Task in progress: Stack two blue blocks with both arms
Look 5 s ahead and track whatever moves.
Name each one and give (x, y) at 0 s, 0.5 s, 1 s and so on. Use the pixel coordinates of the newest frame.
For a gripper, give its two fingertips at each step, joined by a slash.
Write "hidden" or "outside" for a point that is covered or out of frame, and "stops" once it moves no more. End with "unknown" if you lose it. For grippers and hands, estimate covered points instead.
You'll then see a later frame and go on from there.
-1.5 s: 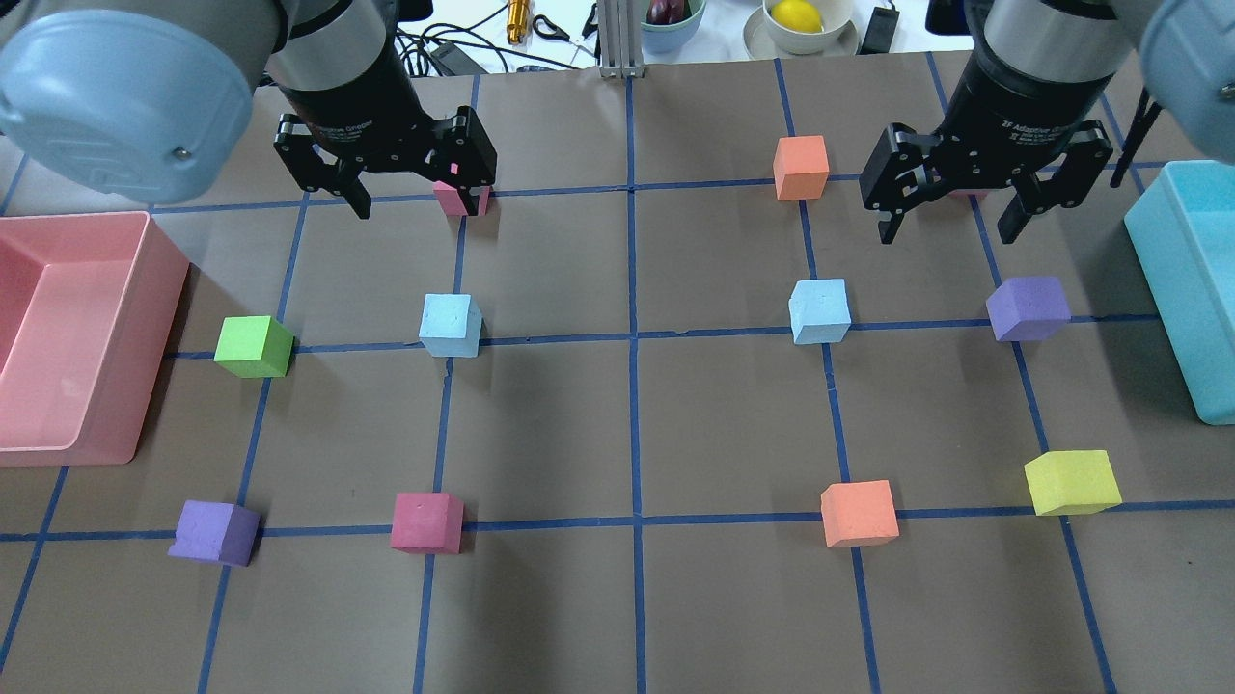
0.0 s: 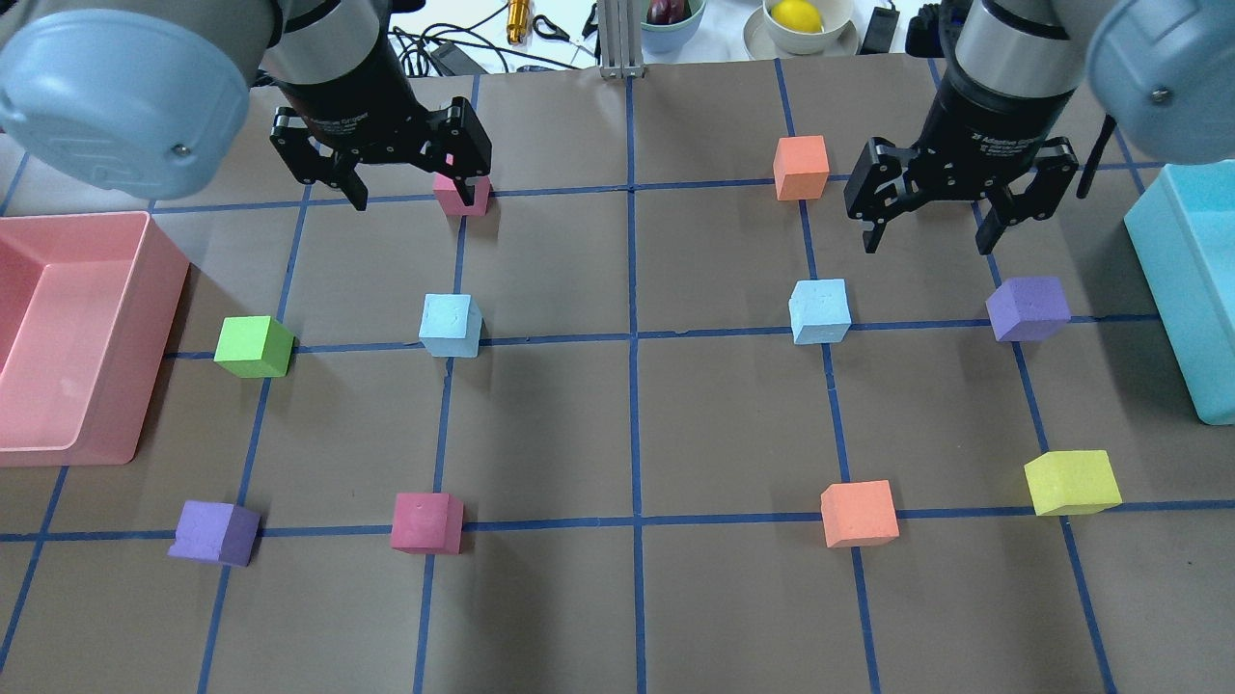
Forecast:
light blue block: (820, 310) (820, 310) (820, 310) (820, 310) (820, 310) (819, 310) (770, 338) (703, 377) (650, 411) (646, 423) (639, 426)
robot's right gripper: (874, 243)/(978, 245) (834, 232)/(920, 233) (809, 259)/(883, 260) (789, 279)/(859, 283) (786, 293)/(854, 296) (795, 304)/(840, 306) (786, 293)/(825, 295) (673, 345)/(713, 348) (634, 403)/(673, 405) (629, 417)/(667, 419) (622, 417)/(660, 420)

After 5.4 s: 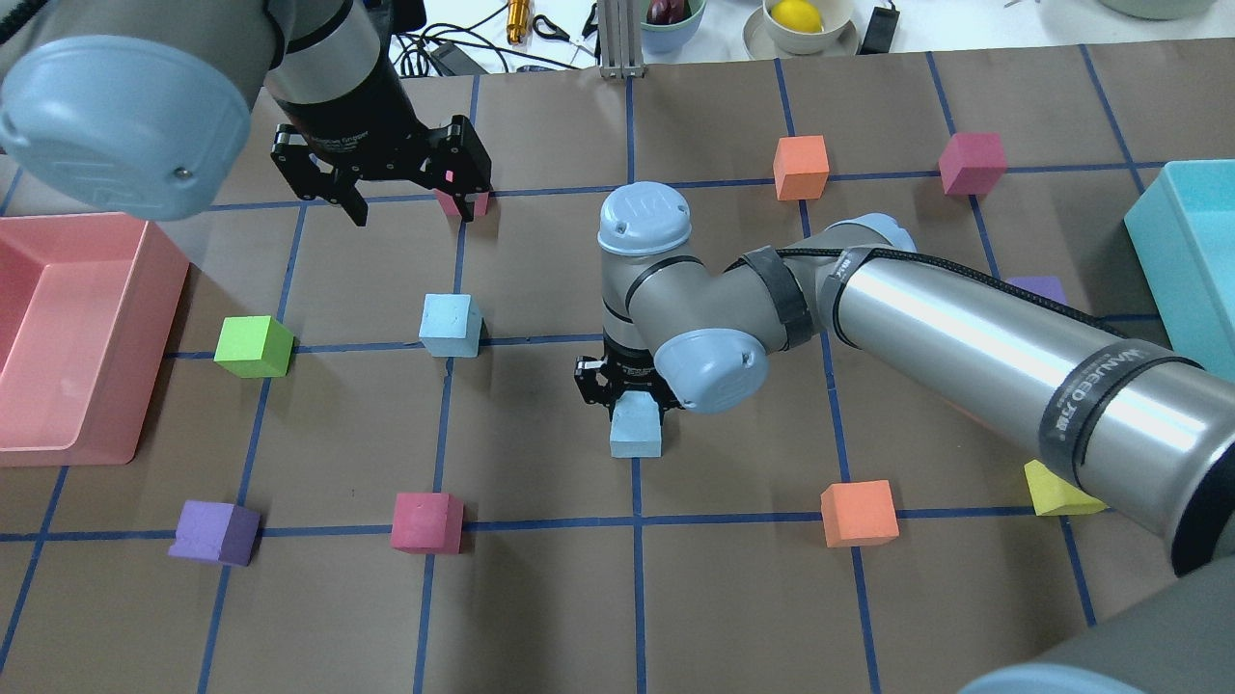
light blue block: (450, 324) (450, 324) (450, 324) (450, 324) (452, 322) (454, 321) (493, 325) (577, 337) (630, 379) (631, 395) (631, 409)
robot's left gripper: (368, 217)/(466, 213) (371, 215)/(467, 211) (404, 242)/(486, 239) (415, 279)/(486, 277) (416, 306)/(482, 303) (425, 320)/(481, 317) (457, 310)/(497, 305) (555, 322)/(595, 319) (613, 371)/(654, 369) (611, 385)/(651, 383) (609, 401)/(650, 398)
robot's right gripper: (620, 416)/(659, 419) (605, 407)/(675, 415) (635, 371)/(708, 381) (717, 315)/(797, 325) (787, 276)/(877, 276) (835, 276)/(939, 271) (870, 267)/(977, 259) (898, 258)/(1006, 251) stops

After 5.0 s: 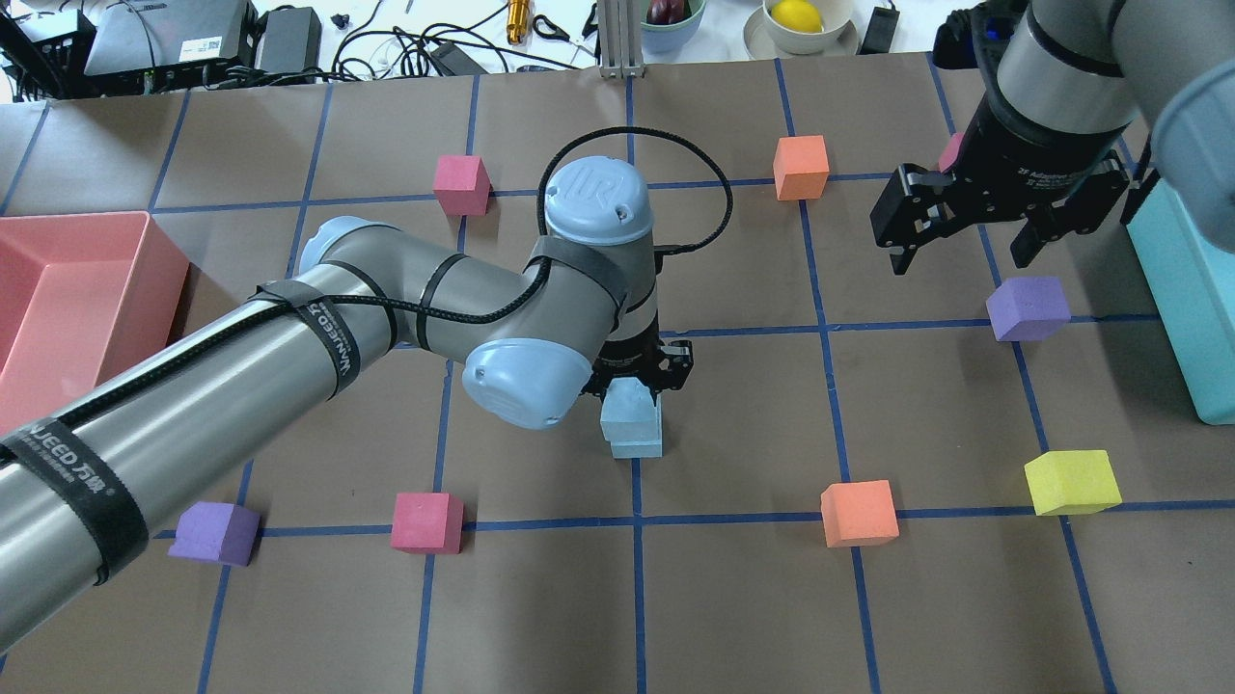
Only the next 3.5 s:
robot's left gripper: (609, 401)/(650, 398) (611, 399)/(652, 395) (612, 401)/(653, 398) (603, 402)/(664, 397) (592, 365)/(671, 354) (467, 248)/(565, 234) (348, 206)/(450, 199) (321, 205)/(423, 201)

